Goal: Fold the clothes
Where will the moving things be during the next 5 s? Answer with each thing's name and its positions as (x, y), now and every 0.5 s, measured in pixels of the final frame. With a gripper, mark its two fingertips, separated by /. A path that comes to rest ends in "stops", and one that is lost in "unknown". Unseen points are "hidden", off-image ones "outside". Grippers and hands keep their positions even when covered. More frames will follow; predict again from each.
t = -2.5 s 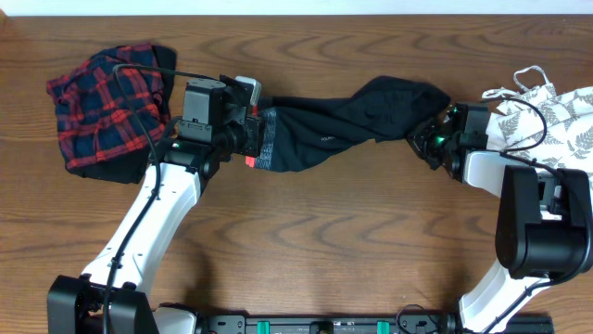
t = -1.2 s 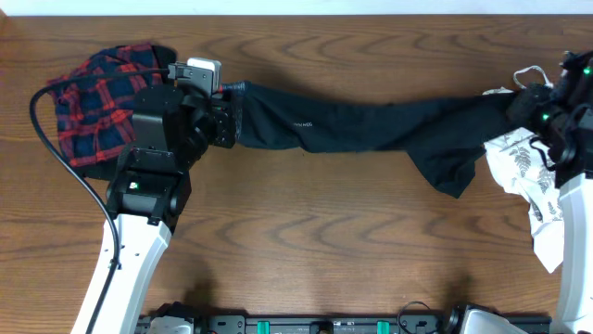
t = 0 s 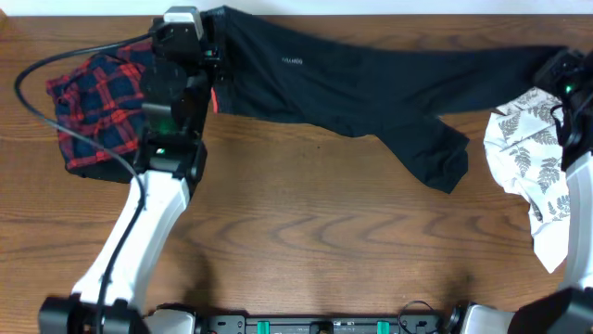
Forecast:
black leggings with red-trimmed waistband: (369, 91) (371, 104) (372, 117) (361, 151) (352, 167) (349, 175) (343, 181) stops
robot's left gripper: (203, 18)/(204, 18) (216, 36)/(217, 36) (211, 107)/(212, 107) (183, 147)/(184, 147) (183, 177)/(184, 176) (182, 190)/(183, 190) (160, 194)/(187, 185) (187, 134)/(188, 134) (216, 142)/(217, 142) (226, 144)/(227, 144) (231, 154)/(231, 153)
robot's right gripper: (561, 50)/(561, 50) (539, 52)/(539, 52) (493, 123)/(493, 123) (551, 169)/(551, 169) (557, 181)/(557, 181) (552, 188)/(559, 194) (551, 182)/(554, 185) (481, 140)/(481, 140) (418, 139)/(418, 139) (417, 149)/(417, 149) (424, 133)/(424, 133)

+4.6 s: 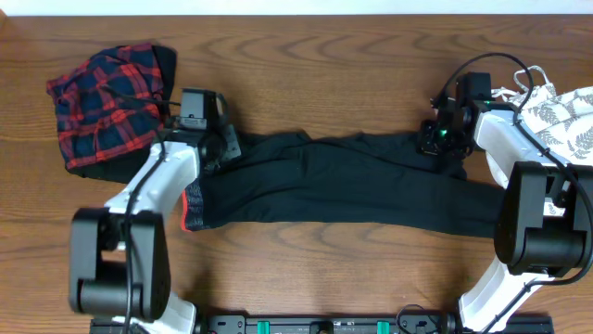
black leggings with red-trimmed waistband: (339, 182) (339, 182) (339, 182) (339, 182) (340, 180) (341, 175) (344, 171) stops
robot's left gripper: (229, 147)/(229, 147) (231, 154)/(231, 154) (227, 158)/(235, 156) (227, 161)/(237, 158) (227, 161)/(237, 158) (225, 160)/(239, 156) (226, 123)/(242, 119) (224, 121)/(241, 117) (228, 123)/(244, 119) (225, 100)/(241, 96) (206, 92)/(217, 88)
robot's right gripper: (419, 147)/(419, 147) (423, 134)/(423, 134) (436, 106)/(441, 107) (412, 143)/(412, 143) (399, 144)/(399, 144) (419, 119)/(419, 119) (452, 118)/(452, 118) (439, 115)/(450, 119) (439, 130)/(452, 134) (431, 126)/(444, 129) (420, 129)/(434, 132)

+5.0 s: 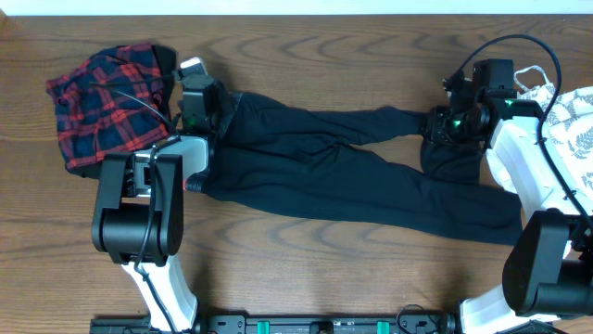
black leggings with red-trimmed waistband: (341, 167) (341, 167) (342, 168) (341, 159) (335, 152) (328, 151) (328, 151) (328, 151) (326, 151) (333, 146) (336, 143)
robot's left gripper: (206, 92)/(217, 88) (212, 107)/(225, 105) (249, 127)/(261, 129) (248, 109)/(258, 110) (212, 97)/(221, 96) (236, 114)/(250, 114) (226, 120)/(247, 120) (226, 125)/(247, 125) stops
robot's right gripper: (420, 129)/(434, 132) (421, 132)/(435, 135) (420, 142)/(436, 145) (419, 153)/(435, 156) (418, 148)/(436, 153) (438, 148)/(464, 154) (451, 166)/(475, 178) (439, 137)/(457, 150) (430, 142)/(430, 142) (490, 91)/(490, 91) (512, 67)/(512, 67)

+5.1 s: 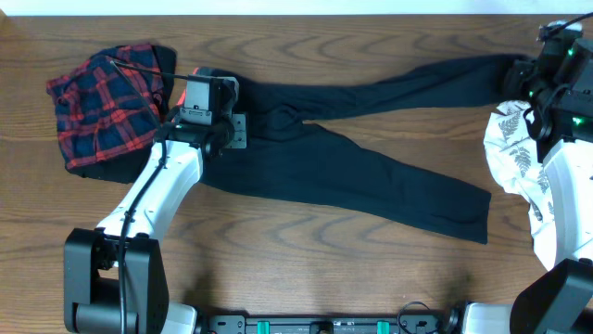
robot's left gripper: (226, 125)/(247, 125) (226, 125)/(247, 125) (226, 125)/(247, 125) (226, 125)/(247, 125) (226, 110)/(248, 111) (229, 75)/(250, 76) (238, 91)/(257, 92) (241, 98)/(258, 99) (222, 83)/(239, 82) (221, 90)/(236, 89) (214, 89)/(231, 89)
robot's right gripper: (521, 58)/(521, 58) (526, 48)/(526, 48) (530, 69)/(530, 69) (527, 119)/(527, 119) (509, 126)/(529, 134) (467, 123)/(467, 123) (452, 132)/(452, 132) (437, 130)/(437, 130) (430, 101)/(430, 101) (429, 94)/(431, 94) (433, 114)/(437, 115)

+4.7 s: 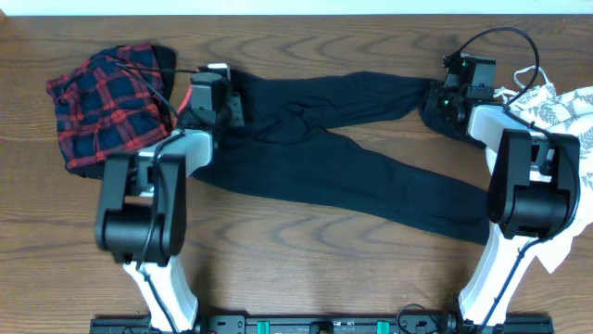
robot's left gripper: (218, 97)/(234, 96) (218, 96)/(234, 96) (229, 107)/(232, 107) (218, 93)/(220, 93) (208, 97)/(227, 98) (197, 120)/(222, 118) (196, 123)/(222, 121) stops
robot's right gripper: (429, 96)/(432, 97) (438, 116)/(442, 117) (439, 126)/(442, 126) (436, 128)/(439, 128) (433, 142)/(438, 142) (447, 169)/(474, 180) (457, 193)/(482, 209) (471, 193)/(471, 193) (500, 185)/(500, 185) (502, 187)/(503, 187) (500, 151)/(517, 162)

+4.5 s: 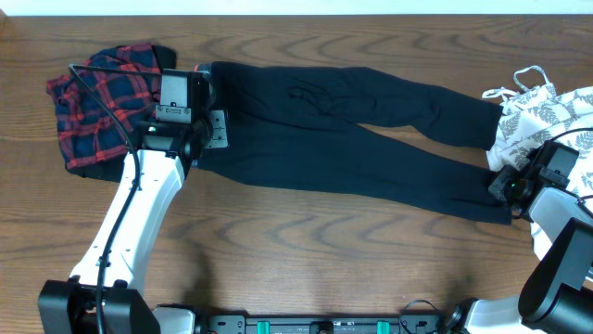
white leaf-print top: (550, 155) (550, 155) (550, 155) (558, 154) (563, 152) stops
robot's left gripper: (196, 125)/(222, 123) (196, 125)/(222, 123) (196, 125)/(222, 123) (196, 126)/(222, 124) (196, 126)/(222, 124) (196, 124)/(223, 122) (200, 109)/(232, 107) (200, 139)/(231, 136) (205, 141)/(236, 138) (205, 137)/(236, 135) (201, 100)/(237, 96)
robot's right gripper: (502, 187)/(503, 187) (500, 151)/(517, 162) (510, 156)/(511, 157) (541, 178)/(543, 180) (540, 171)/(549, 181) (489, 131)/(506, 144) (490, 132)/(511, 147) (474, 136)/(477, 138) (479, 123)/(482, 125) (495, 120)/(498, 122) (474, 108)/(500, 122)

